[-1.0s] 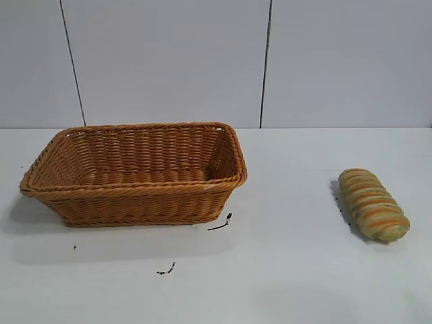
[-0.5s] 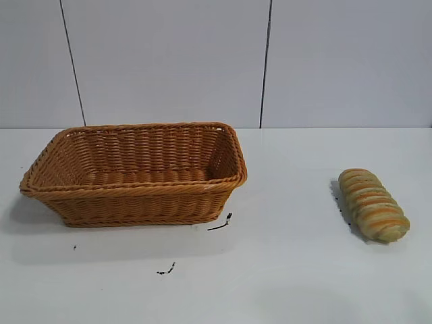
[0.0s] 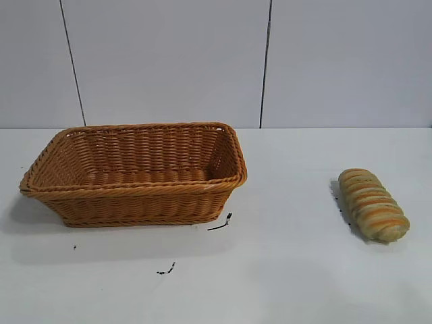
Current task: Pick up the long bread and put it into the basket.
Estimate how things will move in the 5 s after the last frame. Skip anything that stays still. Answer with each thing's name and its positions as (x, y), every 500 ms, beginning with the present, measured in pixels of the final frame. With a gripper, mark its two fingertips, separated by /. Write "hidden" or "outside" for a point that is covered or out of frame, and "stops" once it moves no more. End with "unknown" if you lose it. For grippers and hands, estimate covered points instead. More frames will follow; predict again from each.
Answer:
long striped bread: (373, 205) (373, 205) (373, 205) (373, 205) (374, 203) (377, 176) (360, 87) (243, 77) (126, 111) (120, 158) (133, 155)
black robot gripper: outside outside (377, 154)/(431, 152) (345, 186)/(408, 183) (347, 209)/(400, 206) (368, 179)/(387, 173) (349, 91)/(369, 85) (238, 85)/(253, 78) (127, 124)/(137, 116) (136, 176)/(141, 164) (135, 173)/(147, 162)

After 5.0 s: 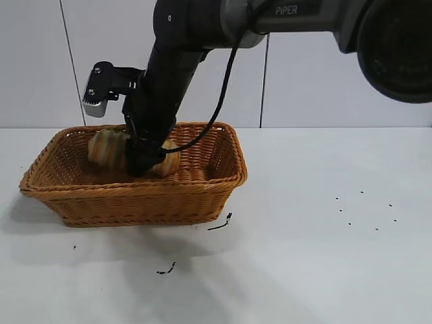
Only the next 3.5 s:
long striped bread: (134, 153) (124, 172) (122, 176) stops
black robot gripper: (136, 177)/(148, 165) (122, 134)/(136, 121) (153, 97)/(196, 89) (273, 88)/(317, 85) (343, 63)/(391, 62) (413, 42)/(425, 42) outside outside

